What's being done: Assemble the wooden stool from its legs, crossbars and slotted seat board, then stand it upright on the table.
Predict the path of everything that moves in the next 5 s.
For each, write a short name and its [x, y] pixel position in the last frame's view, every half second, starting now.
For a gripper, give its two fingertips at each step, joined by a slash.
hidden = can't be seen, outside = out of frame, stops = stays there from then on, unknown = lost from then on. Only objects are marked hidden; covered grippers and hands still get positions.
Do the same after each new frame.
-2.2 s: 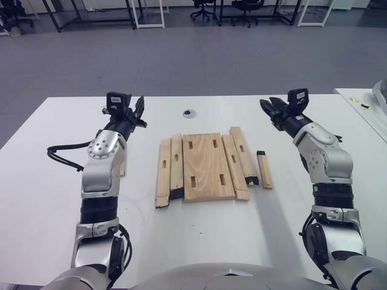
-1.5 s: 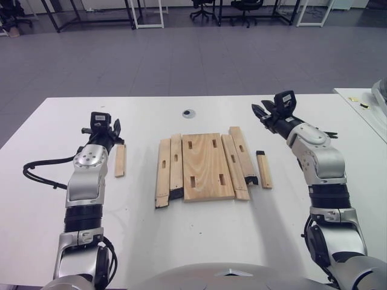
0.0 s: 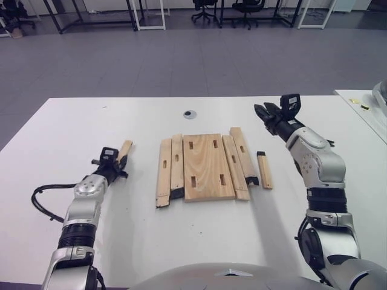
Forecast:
plain wooden crossbar: [122, 155] [182, 107] [209, 92] [209, 98] [221, 106] [237, 123] [240, 140] [242, 144] stops
left gripper: [118, 153]/[127, 155] [178, 104]/[188, 109] [206, 87]/[216, 94] [206, 92]/[217, 100] [174, 113]/[185, 119] [155, 124]/[167, 127] [148, 130]/[162, 132] [147, 132]/[161, 134] [148, 133]/[161, 135] [151, 135]/[164, 137] [151, 134]/[164, 137]
right gripper: [254, 105]/[264, 102] [226, 78]/[233, 78] [220, 66]/[225, 67] [221, 69]/[225, 70] [229, 87]/[233, 87] [239, 107]/[246, 106] [241, 123]/[248, 122] [244, 127]/[251, 126] [247, 128]/[254, 127] [243, 128]/[250, 127] [243, 128]/[251, 127]

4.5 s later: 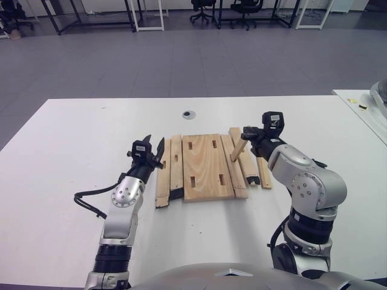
plain wooden crossbar: [241, 144] [241, 144] [241, 144] [242, 145] [247, 147] [253, 146] [250, 147] [249, 149] [248, 149] stops
plain wooden leg: [234, 166] [234, 166] [234, 166] [237, 166] [245, 166] [252, 165] [249, 166] [247, 168] [247, 168] [245, 167] [242, 169]
wooden leg with black taped end: [244, 156] [244, 156] [244, 156] [246, 156] [252, 156] [258, 154] stops
black-tipped wooden crossbar: [264, 170] [264, 170] [264, 170] [265, 170] [269, 170] [275, 167] stops
right gripper: [243, 128]/[250, 127] [243, 128]/[251, 127] [243, 128]/[251, 127] [243, 130]/[250, 129] [245, 133]/[253, 131] [253, 132]/[261, 129] [249, 134]/[257, 132] [250, 136]/[258, 134] [249, 135]/[256, 133] [240, 153]/[251, 149] [234, 169]/[247, 165]

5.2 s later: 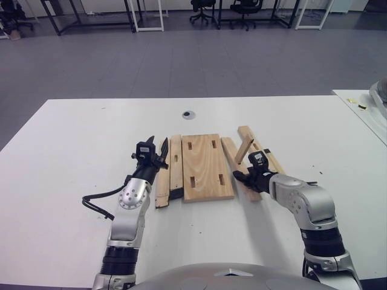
plain wooden crossbar: [244, 150] [255, 90] [239, 86] [226, 95] [219, 99] [204, 106] [193, 117] [192, 130] [192, 140] stops
plain wooden leg: [241, 169] [239, 110] [218, 104] [204, 112] [201, 119] [185, 119] [168, 126] [162, 136] [165, 150] stops
left gripper: [154, 136]/[167, 137] [162, 104]/[174, 105] [176, 72]/[181, 73] [183, 71]/[187, 70] [182, 81]/[187, 81] [165, 86]/[171, 85] [147, 94]/[154, 91] [140, 102]/[150, 100] [141, 115]/[151, 113] stops
right gripper: [233, 172]/[247, 168] [234, 118]/[249, 114] [216, 115]/[231, 109] [203, 124]/[217, 116] [201, 131]/[216, 122] [204, 130]/[219, 120] [211, 136]/[228, 127] [218, 144]/[238, 138] [221, 149]/[241, 143] [221, 147]/[241, 140] [220, 147]/[239, 140]

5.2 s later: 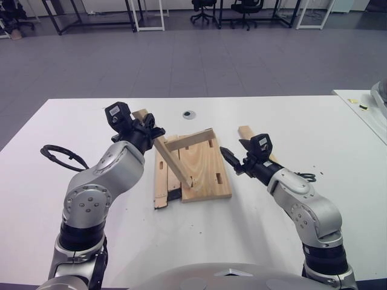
plain wooden crossbar: [190, 140] [194, 138] [192, 140] [190, 141] [185, 145] [172, 153] [168, 154] [172, 144] [169, 139] [171, 145] [178, 156]
plain wooden leg: [164, 149] [166, 146] [164, 146] [163, 147] [157, 149] [143, 153] [137, 150] [144, 137] [145, 124] [147, 126] [153, 138]
slotted wooden seat board: [203, 167] [202, 167] [201, 167] [199, 166] [193, 166] [179, 165] [174, 163] [181, 155] [181, 146] [183, 148] [188, 158]
wooden leg with thin black edge: [161, 173] [161, 173] [159, 173] [157, 174] [151, 174] [136, 174] [129, 174] [129, 172] [125, 172] stops
wooden leg with black taped end: [174, 167] [174, 167] [172, 167] [170, 168] [164, 168] [150, 168] [144, 168] [144, 167] [139, 165] stops
left gripper: [141, 116]/[151, 114] [146, 111]/[156, 108] [144, 112]/[154, 110] [142, 112]/[153, 111] [136, 117]/[147, 115] [123, 126]/[135, 123] [120, 124]/[132, 121] [131, 122]/[147, 119] [143, 119]/[163, 119] [134, 82]/[157, 83] [113, 24]/[136, 24]
right gripper: [220, 147]/[239, 140] [218, 148]/[238, 140] [218, 149]/[237, 141] [216, 151]/[235, 143] [215, 152]/[233, 144] [215, 153]/[233, 144] [215, 152]/[233, 144] [214, 152]/[232, 143] [214, 151]/[232, 143] [211, 153]/[228, 144] [205, 158]/[222, 146]

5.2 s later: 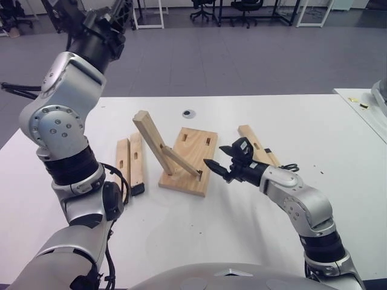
plain wooden crossbar: [181, 161] [181, 161] [181, 161] [195, 147] [212, 129] [229, 111] [210, 98] [191, 85] [180, 81] [183, 92] [183, 97]
plain wooden leg: [155, 143] [155, 143] [155, 143] [160, 144] [166, 145] [172, 146] [175, 145] [179, 144] stops
slotted wooden seat board: [190, 161] [190, 161] [190, 161] [194, 161] [199, 161] [203, 161] [205, 160] [208, 159] stops
left gripper: [104, 0]/[128, 0] [103, 24]/[127, 18] [102, 47]/[125, 37] [112, 65]/[135, 56] [124, 82]/[147, 75] [135, 98]/[158, 95] [153, 81]/[169, 79] [170, 64]/[180, 63] [182, 58]/[188, 57] [185, 68]/[192, 68] [186, 74]/[193, 74]
right gripper: [203, 159]/[219, 147] [197, 165]/[208, 154] [191, 170]/[197, 161] [202, 157]/[207, 150] [218, 140]/[223, 133] [233, 122]/[239, 117] [215, 116]/[222, 111] [197, 109]/[205, 104] [187, 109]/[196, 104] [190, 119]/[198, 113] [192, 123]/[199, 117]

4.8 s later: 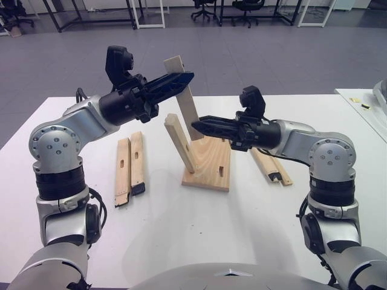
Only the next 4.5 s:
plain wooden crossbar: [184, 98] [183, 96] [120, 77] [116, 121] [121, 136] [123, 139] [125, 139] [125, 139] [129, 141] [134, 145]
left gripper: [187, 74]/[194, 74] [185, 74]/[192, 74] [113, 61]/[121, 58] [105, 108]/[113, 106] [110, 124]/[118, 122] [113, 126]/[120, 124] [114, 127]/[121, 125] [115, 126]/[123, 125] [120, 129]/[128, 127] [128, 133]/[135, 132]
right gripper: [191, 124]/[199, 118] [193, 121]/[200, 115] [202, 115]/[210, 111] [209, 109]/[216, 109] [211, 108]/[217, 108] stops

